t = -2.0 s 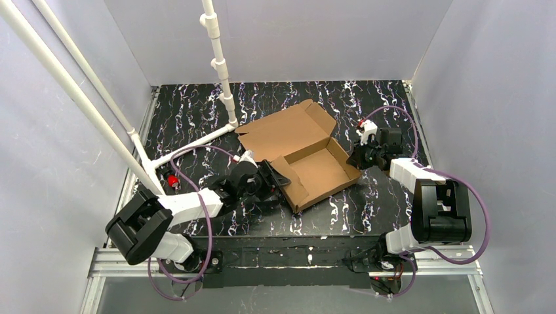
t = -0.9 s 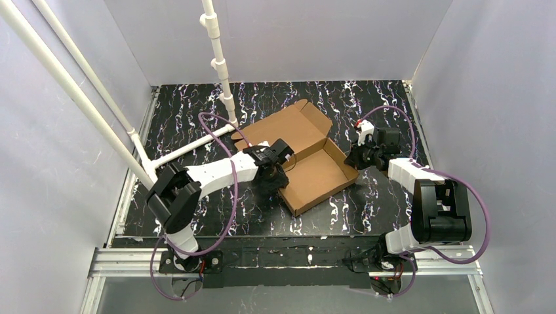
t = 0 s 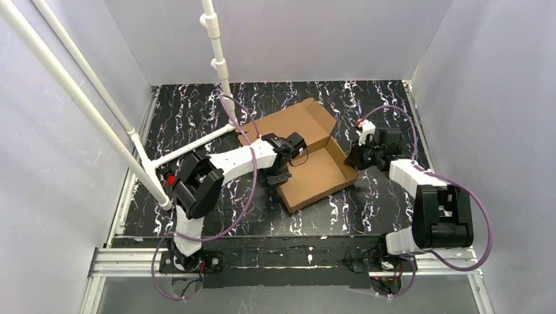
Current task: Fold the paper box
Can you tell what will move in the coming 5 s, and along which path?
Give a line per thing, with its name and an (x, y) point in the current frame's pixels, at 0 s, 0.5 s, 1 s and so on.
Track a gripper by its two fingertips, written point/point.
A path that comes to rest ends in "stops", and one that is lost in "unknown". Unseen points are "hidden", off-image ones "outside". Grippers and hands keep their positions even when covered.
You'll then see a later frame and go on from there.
brown cardboard box: (301, 154) (298, 160) (306, 167) (310, 160) (312, 151) (314, 155) (314, 156) (314, 156) (314, 156) (314, 156) (329, 144)
robot's left gripper: (277, 186)/(278, 186) (268, 192)/(279, 191) (275, 190)/(275, 190) (279, 178)/(279, 178) (283, 172)/(284, 172) (281, 169)/(296, 168) (278, 163)/(300, 165) (256, 184)/(275, 186) (249, 191)/(267, 194) (244, 188)/(264, 192) (246, 186)/(266, 190)
robot's right gripper: (344, 161)/(346, 161) (342, 161)/(344, 160) (336, 164)/(342, 161) (340, 171)/(350, 165) (351, 161)/(352, 161) (345, 169)/(358, 162) (350, 169)/(365, 158) (352, 168)/(365, 156) (356, 126)/(372, 122) (341, 120)/(350, 120) (359, 113)/(359, 113)

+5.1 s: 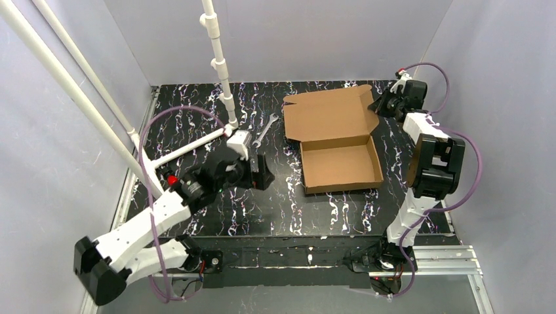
small red and black tool: (171, 180) hidden hidden hidden hidden (171, 179) (175, 178) hidden (258, 173) (282, 170) hidden
robot's left gripper: (252, 170)/(274, 176) (242, 162)/(267, 169) (200, 181)/(227, 181) (177, 188)/(201, 181) (166, 182)/(185, 174) (168, 182)/(179, 177) (172, 179)/(178, 176) (198, 172)/(204, 169) (252, 176)/(257, 177) (294, 169)/(301, 170) (316, 165)/(323, 165)
robot's right gripper: (369, 106)/(370, 106) (373, 106)/(395, 105) (365, 144)/(383, 139) (363, 143)/(381, 137) (362, 143)/(379, 138) (362, 143)/(379, 137) (362, 143)/(379, 137) (367, 142)/(384, 137) (369, 147)/(386, 141) stops

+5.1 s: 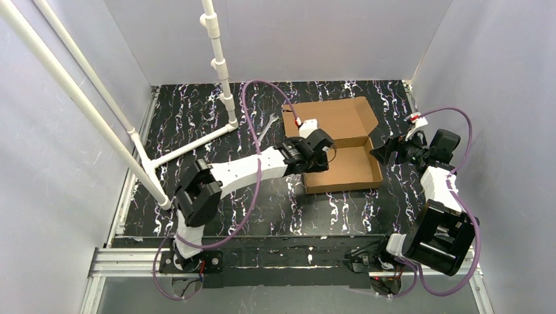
brown cardboard box: (334, 144) (334, 144) (334, 144) (332, 145) (324, 150) (314, 155) stops
small red and black tool: hidden (318, 174) (319, 175) (318, 177) (317, 183) (312, 190) (308, 191) (305, 191) stops
robot's left gripper: (317, 165)/(325, 165) (307, 169)/(329, 168) (274, 177)/(295, 180) (263, 191)/(283, 194) (262, 193)/(281, 195) (258, 186)/(278, 188) (255, 186)/(274, 187) (252, 188)/(272, 190) (256, 183)/(275, 191) stops
robot's right gripper: (371, 150)/(388, 144) (371, 150)/(388, 144) (373, 154)/(389, 150) (372, 160)/(376, 159) (361, 165)/(364, 164) (349, 157)/(367, 149) (347, 117)/(364, 109) (344, 113)/(359, 108) (343, 119)/(356, 113) stops

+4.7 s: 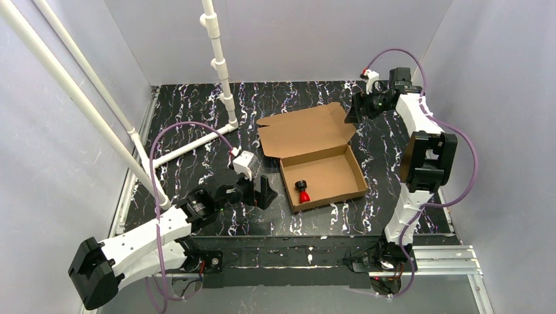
small red and black tool: (302, 192) (302, 192) (302, 192) (302, 192) (307, 201) (312, 211) (312, 212) (311, 213) (311, 213) (304, 207) (300, 201)
robot's left gripper: (257, 183)/(277, 194) (258, 182)/(278, 190) (257, 185)/(276, 191) (255, 184)/(275, 186) (251, 185)/(270, 184) (249, 173)/(267, 171) (250, 157)/(268, 155) (253, 153)/(269, 151) (261, 149)/(272, 147) (270, 145)/(270, 145) (262, 142)/(262, 142)
robot's right gripper: (345, 120)/(359, 114) (345, 121)/(360, 115) (348, 121)/(363, 116) (338, 113)/(351, 112) (339, 114)/(339, 114) (345, 120)/(345, 120) (346, 112)/(346, 112) (346, 113)/(346, 113) (346, 112)/(346, 112) (344, 115)/(344, 115) (342, 122)/(349, 118)

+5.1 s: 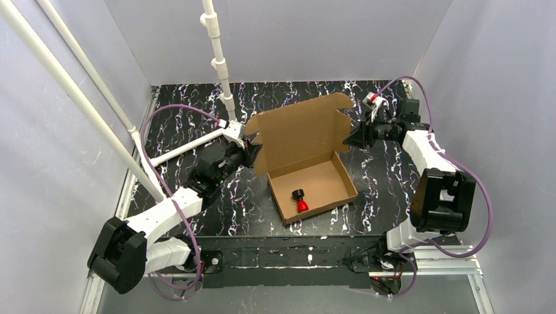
small red and black tool: (300, 200) (301, 200) (301, 199) (301, 198) (300, 200) (298, 200) (295, 198) (291, 197) (286, 190) (282, 190) (290, 193)
robot's left gripper: (262, 144)/(262, 144) (264, 145)/(264, 145) (262, 145)/(262, 145) (264, 147)/(264, 147) (265, 148)/(265, 148) (268, 149)/(268, 149) (267, 143)/(267, 143) (266, 140)/(271, 143) (256, 150)/(270, 161) (235, 158)/(239, 159) (247, 145)/(250, 146)
robot's right gripper: (342, 141)/(346, 137) (337, 156)/(340, 149) (369, 151)/(373, 139) (355, 134)/(362, 128) (340, 144)/(346, 130) (335, 140)/(338, 128) (338, 138)/(339, 134) (337, 145)/(337, 142) (338, 147)/(339, 145) stops

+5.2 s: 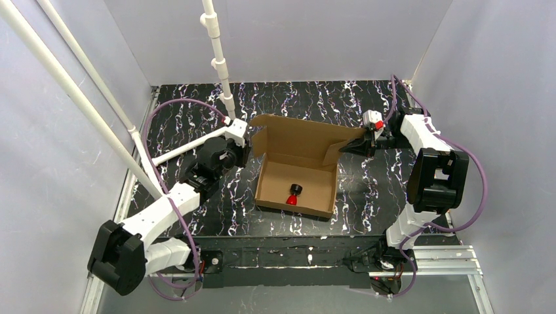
brown cardboard box: (299, 164) (300, 164) (298, 165) (296, 166) (294, 167) (293, 171) (291, 172) (289, 172) (288, 170) (290, 166) (294, 162)
small red and black tool: (294, 194) (310, 199) (310, 200) (306, 200) (302, 201) (306, 205) (305, 207) (301, 209) (302, 209) (306, 205) (311, 200)
robot's left gripper: (247, 143)/(250, 145) (258, 139)/(263, 143) (258, 137)/(268, 145) (256, 141)/(264, 148) (257, 141)/(265, 148) (250, 146)/(259, 154) (254, 148)/(262, 157) (255, 144)/(263, 153) (243, 147)/(256, 157) (238, 163)/(252, 168) (234, 169)/(249, 166)
robot's right gripper: (339, 150)/(339, 148) (339, 150)/(339, 148) (336, 152)/(336, 150) (334, 152)/(334, 151) (332, 153)/(331, 151) (330, 155)/(330, 154) (326, 158)/(326, 157) (327, 158)/(326, 157) (327, 152)/(327, 151) (330, 152)/(330, 151) (334, 146)/(334, 144)

